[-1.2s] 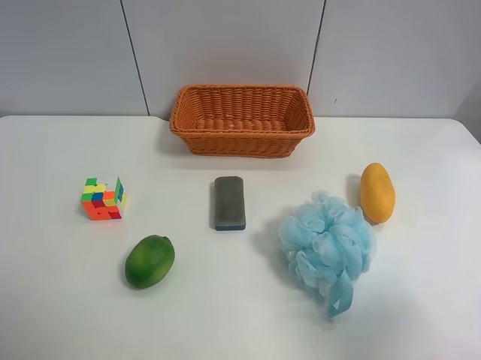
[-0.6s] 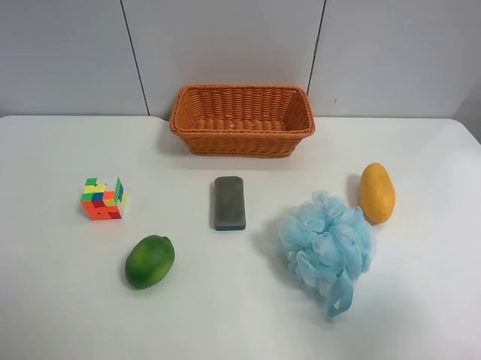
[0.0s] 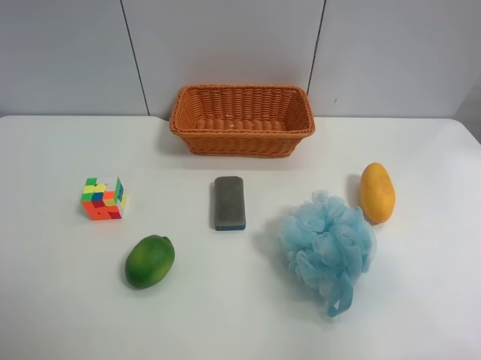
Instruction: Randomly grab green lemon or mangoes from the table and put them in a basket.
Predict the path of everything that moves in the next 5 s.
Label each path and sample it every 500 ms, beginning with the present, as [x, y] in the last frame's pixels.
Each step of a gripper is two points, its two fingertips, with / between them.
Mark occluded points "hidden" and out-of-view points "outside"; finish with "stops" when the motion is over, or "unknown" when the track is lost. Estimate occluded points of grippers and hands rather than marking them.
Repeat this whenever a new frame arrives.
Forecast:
yellow mango: [377, 193] [377, 193] [377, 193] [377, 193] [377, 193] [378, 193] [382, 191] [391, 171] [410, 114] [362, 66] [313, 73]
black robot gripper: outside outside [402, 156]/[469, 152] [368, 181]/[427, 177] [354, 195]/[407, 191] [353, 203]/[401, 197] [362, 200]/[397, 193] [367, 180]/[406, 172] [384, 124]/[430, 115] [334, 75]/[380, 64] [290, 77]/[326, 69]

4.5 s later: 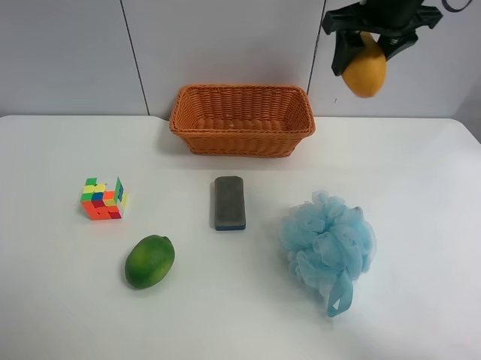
yellow mango: [364, 65] [315, 73] [288, 90] [283, 105] [273, 115] [264, 122] [256, 128] stops
black robot gripper: [336, 75]/[382, 64] [292, 77]/[329, 68] [269, 91]/[300, 85] [264, 107]/[294, 102] [255, 110]/[294, 103] [271, 80]/[320, 72] [296, 40]/[354, 30] [378, 21]/[457, 6] outside outside outside

